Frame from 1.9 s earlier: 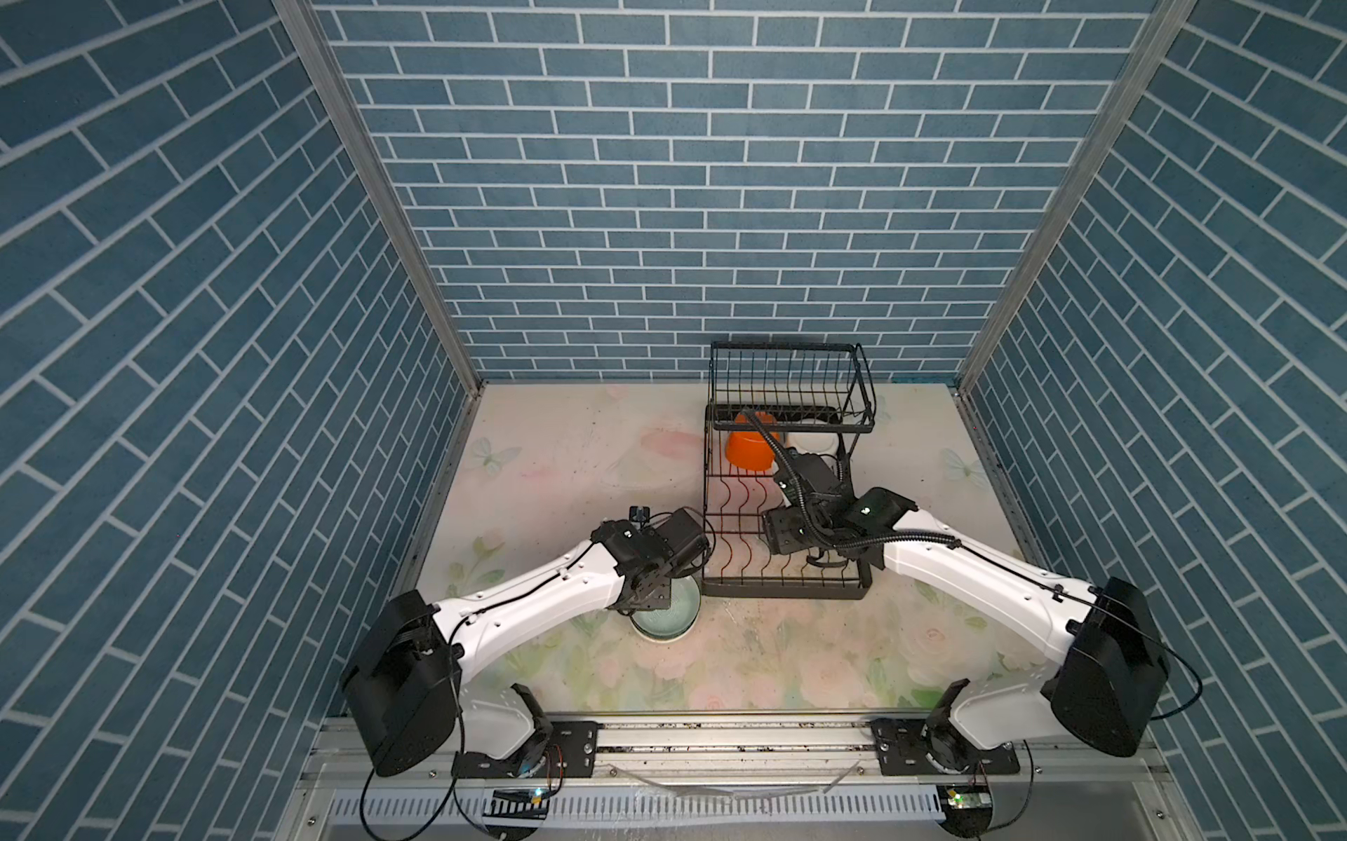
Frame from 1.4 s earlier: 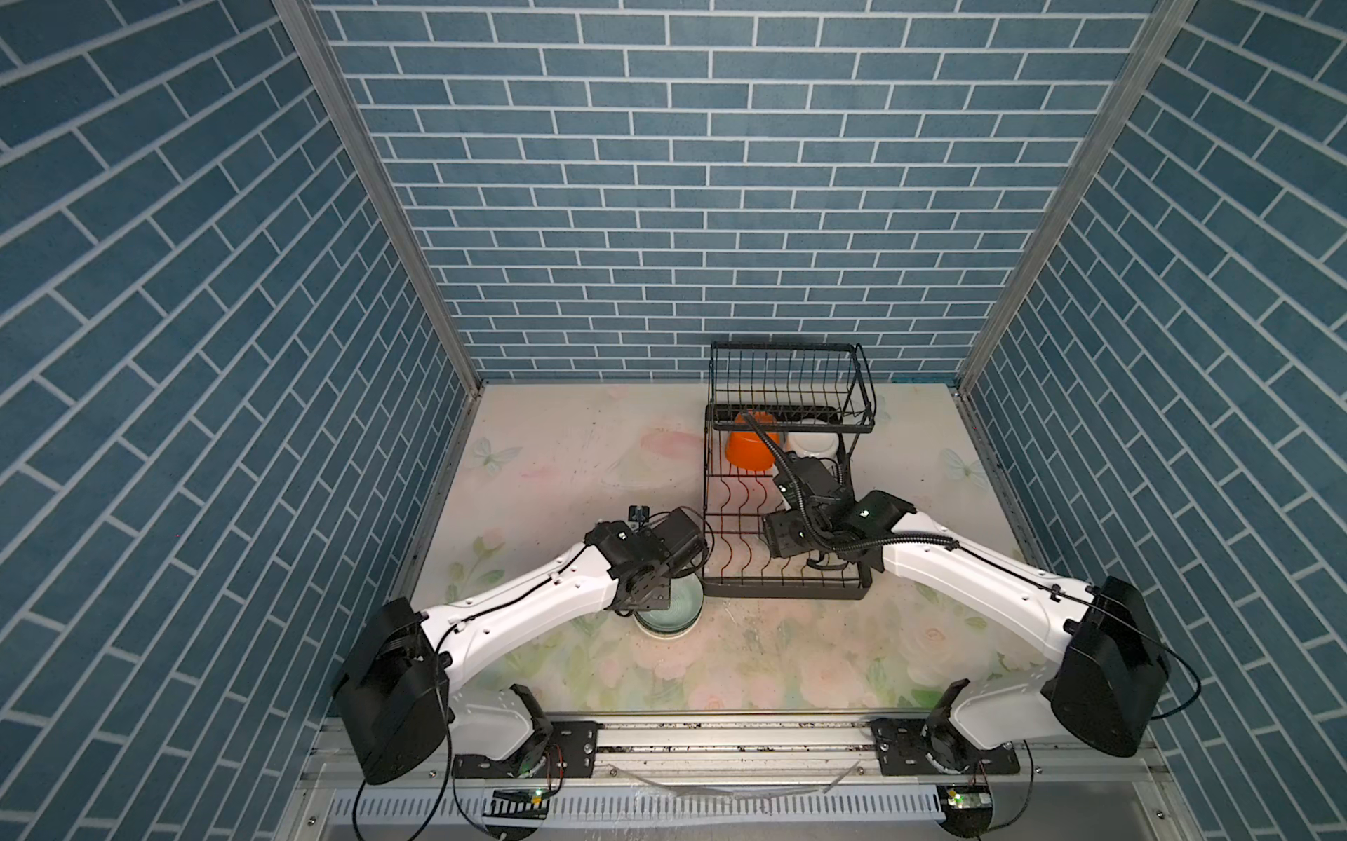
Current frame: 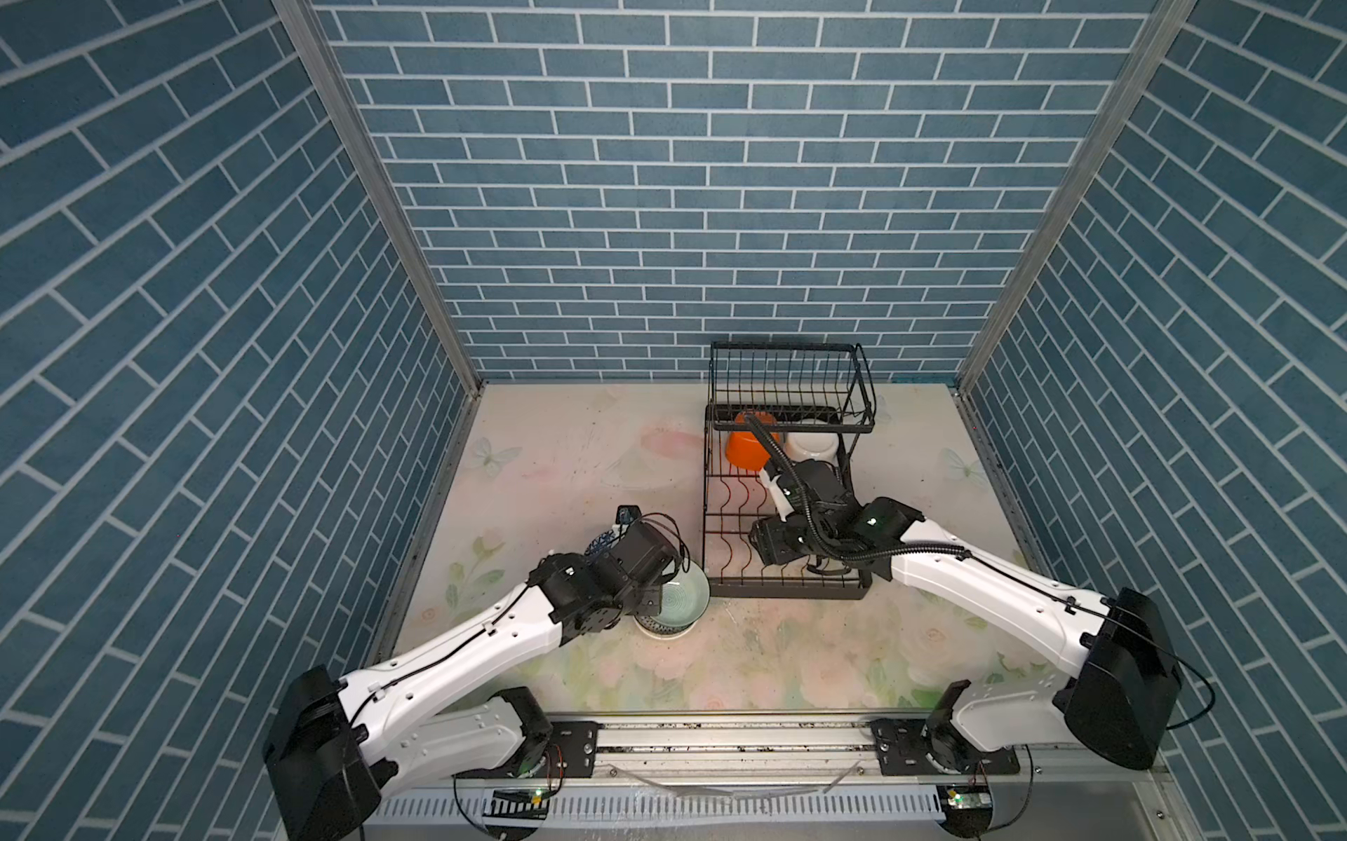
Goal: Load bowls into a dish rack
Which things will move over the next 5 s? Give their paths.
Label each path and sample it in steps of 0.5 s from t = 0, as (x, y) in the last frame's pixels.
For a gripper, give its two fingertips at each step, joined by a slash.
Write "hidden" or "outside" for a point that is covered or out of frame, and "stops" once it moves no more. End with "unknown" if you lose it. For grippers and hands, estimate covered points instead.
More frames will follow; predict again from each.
pale green bowl: (673, 595) (676, 588) (678, 584) (677, 584) (674, 588) (673, 587) (679, 577) (711, 555) (763, 528) (791, 515) (798, 507)
robot's left gripper: (640, 584)/(644, 584) (642, 576)/(646, 576) (642, 573)/(645, 574) (642, 574)/(645, 574) (639, 578)/(642, 578) (637, 578)/(641, 578) (626, 571)/(654, 571) (616, 539)/(676, 541) (633, 525)/(691, 529) (648, 524)/(705, 527) (650, 522)/(706, 524)
robot's right gripper: (750, 539)/(783, 527) (736, 556)/(764, 542) (713, 574)/(735, 560) (700, 577)/(714, 569) (697, 577)/(704, 573) (696, 570)/(698, 569) (699, 566)/(700, 565) (735, 537)/(737, 536) (794, 504)/(797, 503) (825, 500)/(827, 499) (827, 494)/(829, 493)

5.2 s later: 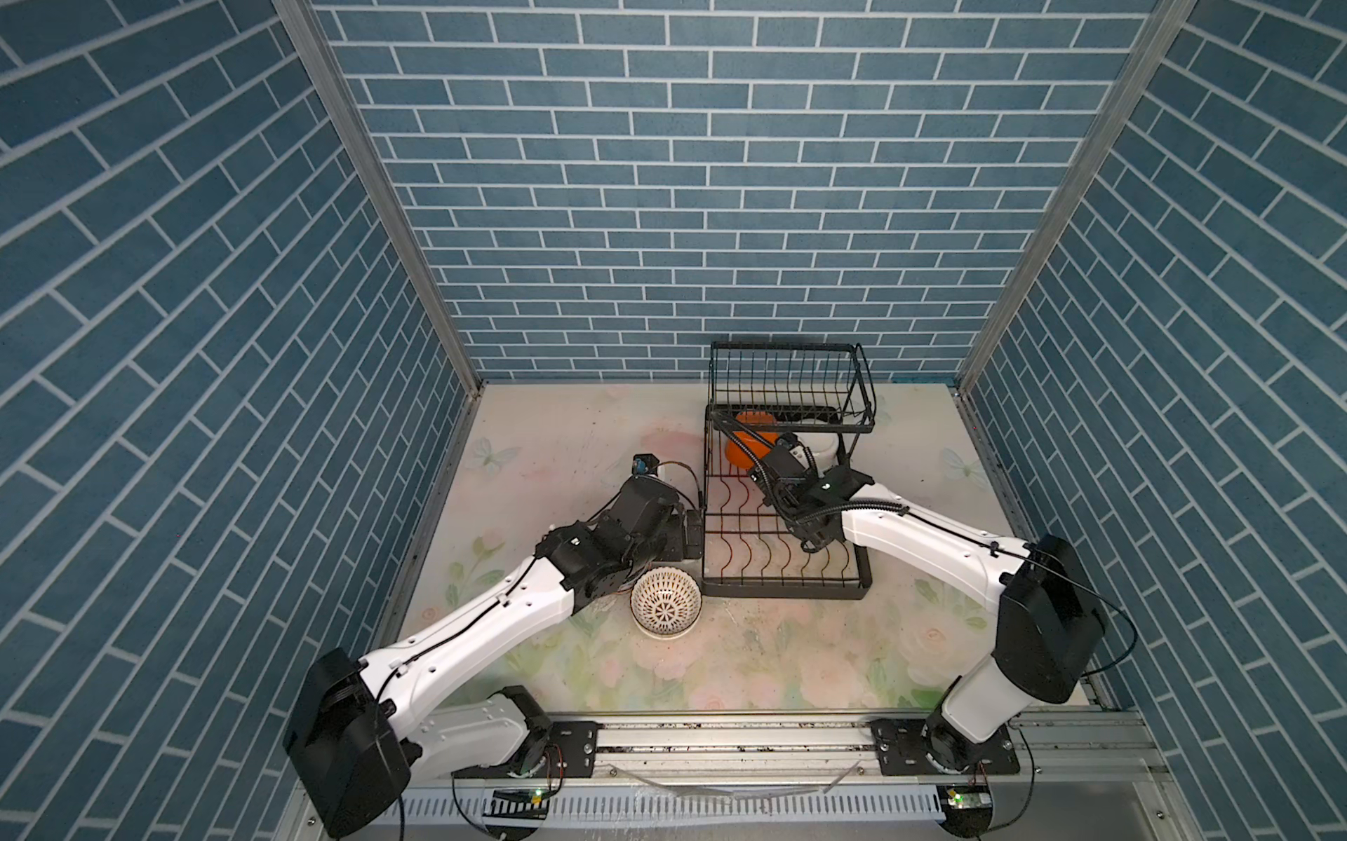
pale green bowl: (800, 502) (804, 490) stops
robot's right gripper: (832, 487)/(834, 486) (835, 473)/(837, 472) (830, 468)/(832, 467) (828, 460)/(829, 459) (826, 462)/(827, 461) (828, 461)/(830, 460) (819, 466)/(820, 465) (814, 468)/(816, 467) (813, 467)/(814, 466) (807, 466)/(809, 464) (799, 473)/(805, 467)

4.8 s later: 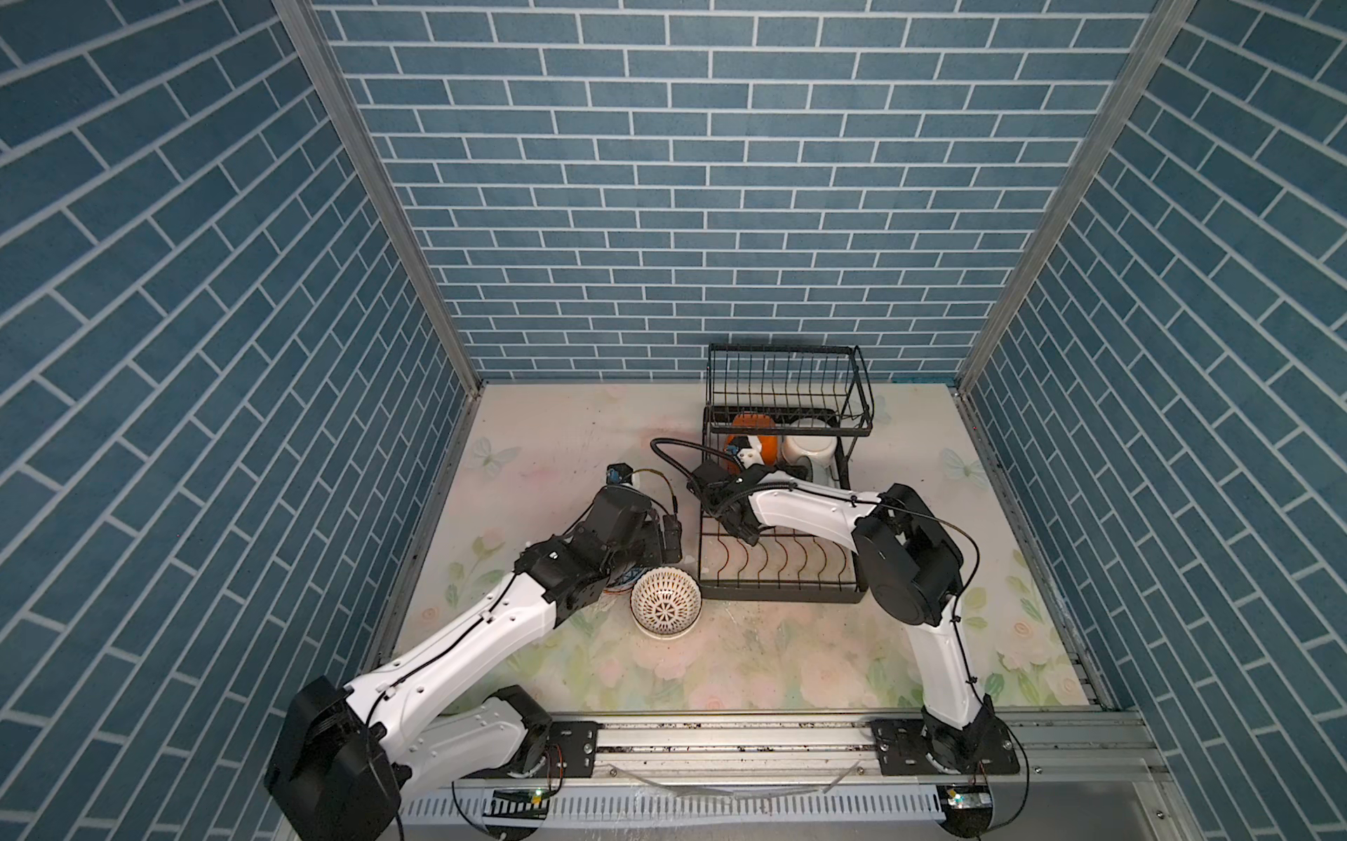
robot's left gripper: (626, 531)/(680, 528) (625, 533)/(678, 529) (619, 538)/(673, 534) (612, 539)/(667, 534) (598, 561)/(655, 557) (589, 577)/(647, 570) (589, 587)/(647, 580) (592, 586)/(650, 579) (594, 587)/(651, 580) (598, 589)/(656, 582) (609, 598)/(660, 594)
robot's right gripper: (801, 471)/(804, 468) (796, 476)/(806, 468) (791, 484)/(807, 474) (769, 506)/(785, 497) (772, 523)/(788, 516) (810, 543)/(827, 539) (851, 549)/(869, 548) (862, 556)/(870, 556) (867, 553)/(868, 553) (882, 538)/(883, 538) (881, 528)/(916, 533)

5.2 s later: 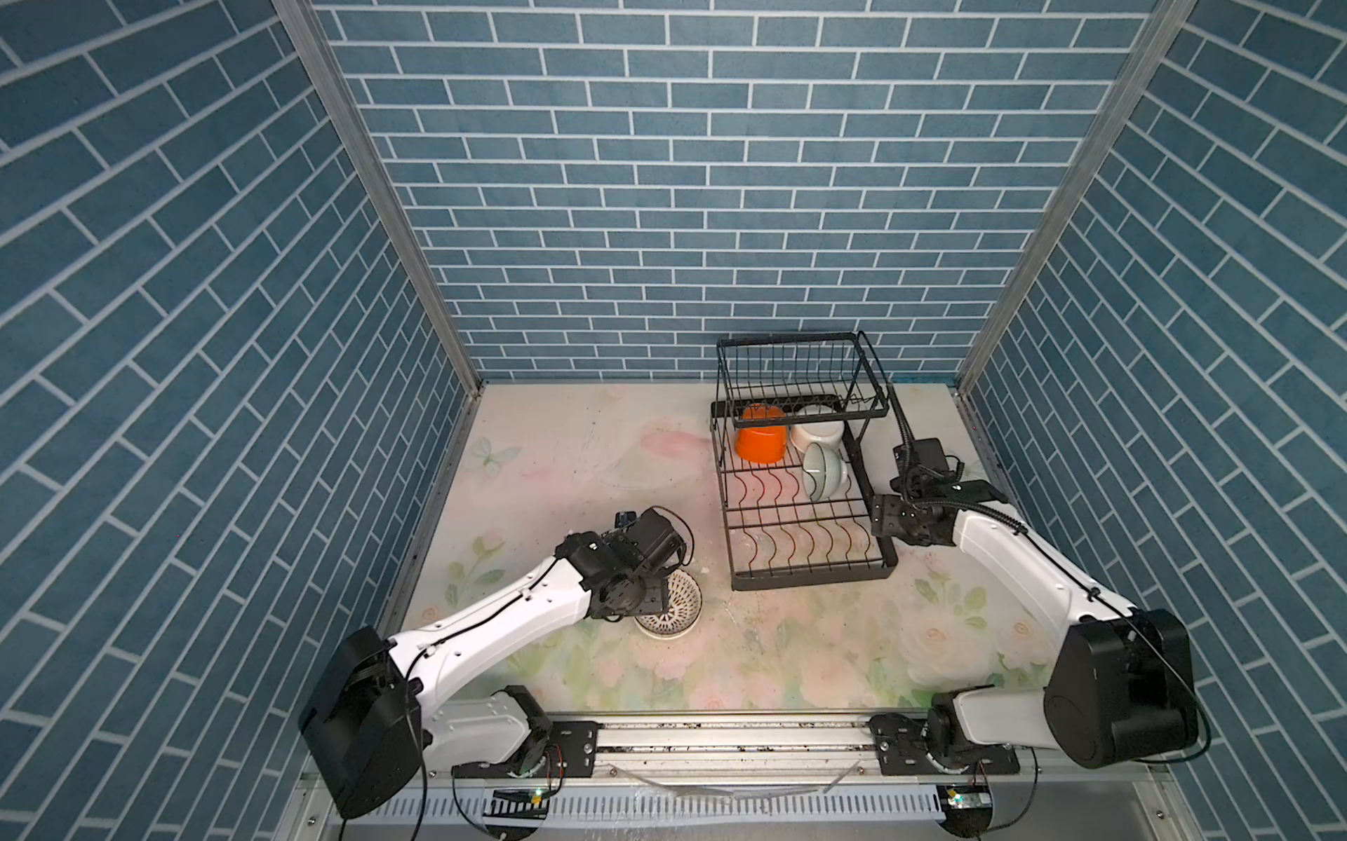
white lattice-patterned bowl: (665, 603) (667, 603) (671, 603) (678, 601) (690, 585) (703, 569) (732, 545) (743, 538) (743, 538) (751, 533) (777, 515)
robot's left gripper: (617, 600)/(659, 597) (632, 603)/(653, 602) (635, 604)/(645, 603) (644, 597)/(647, 597) (648, 587)/(652, 587) (665, 564)/(668, 564) (699, 536)/(703, 536) (709, 531)/(712, 532) (710, 530)/(713, 531) (704, 525)/(727, 527) (683, 515)/(738, 519)
robot's right gripper: (881, 521)/(929, 528) (883, 516)/(929, 524) (880, 517)/(926, 524) (880, 517)/(925, 525) (868, 518)/(910, 523) (836, 505)/(866, 504) (783, 516)/(807, 510) (764, 527)/(783, 521) (765, 527)/(776, 523) (774, 520)/(776, 520) (807, 499)/(809, 497)

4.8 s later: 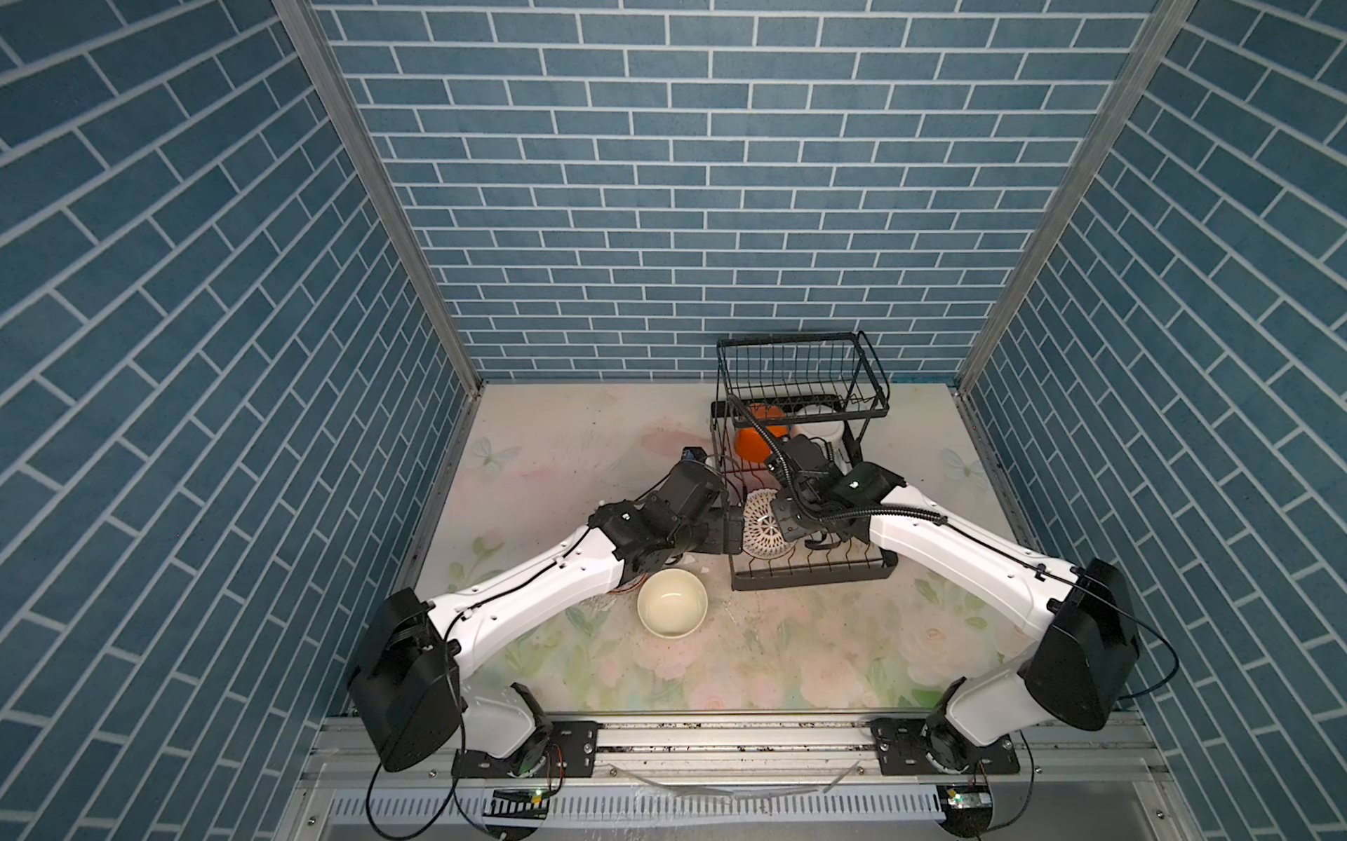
white lattice-patterned bowl: (770, 524) (787, 502) (791, 497) (798, 489) (801, 483) stops
robot's left gripper: (690, 520)/(743, 525) (666, 513)/(722, 516) (652, 515)/(708, 516) (644, 517)/(701, 516) (641, 517)/(698, 516) stops
robot's right gripper: (793, 511)/(795, 510) (812, 485)/(814, 484) (810, 471)/(812, 470) (806, 463)/(808, 462) (810, 453)/(812, 452) (810, 453)/(812, 452) (809, 457)/(811, 456) (804, 456)/(806, 455) (797, 459)/(801, 457) (789, 468)/(800, 461) (780, 478)/(811, 457)

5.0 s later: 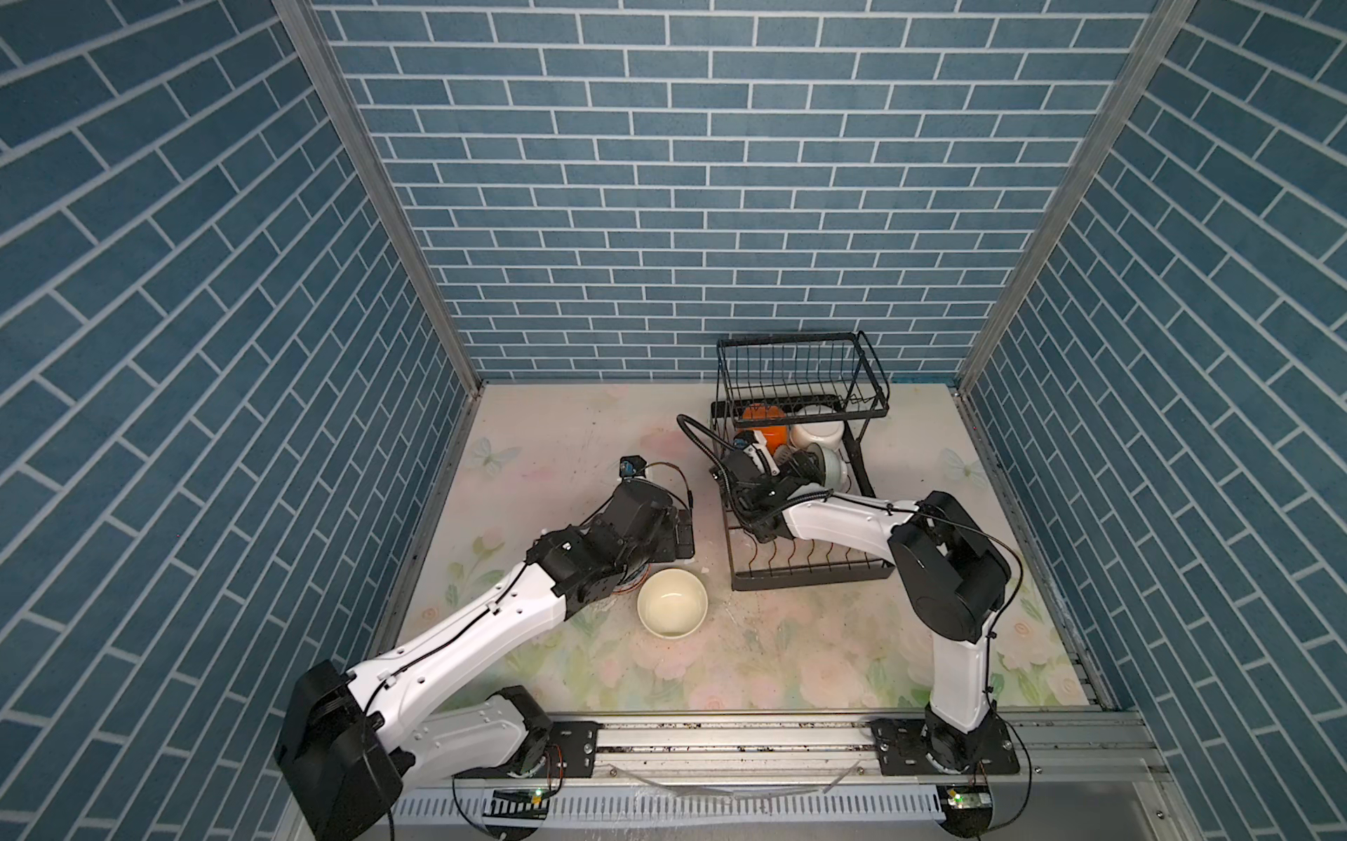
cream bowl: (671, 603) (671, 603) (671, 603) (671, 603) (671, 603) (671, 603) (681, 605) (693, 600) (706, 578) (724, 544) (726, 541)
robot's left gripper: (634, 525)/(690, 522) (628, 532)/(685, 529) (623, 543)/(680, 540) (615, 571)/(672, 565) (621, 613)/(664, 606) (632, 620)/(656, 616) (645, 617)/(651, 616) (654, 610)/(659, 610) (669, 575)/(673, 574) (688, 541)/(692, 540) (690, 538)/(695, 537)
robot's right gripper: (779, 477)/(812, 456) (765, 490)/(806, 465) (764, 517)/(805, 492) (768, 537)/(810, 516) (769, 535)/(810, 516) (771, 528)/(813, 510) (771, 528)/(813, 510) (772, 533)/(810, 515) (761, 537)/(794, 520) (745, 535)/(771, 522) (747, 527)/(760, 522)

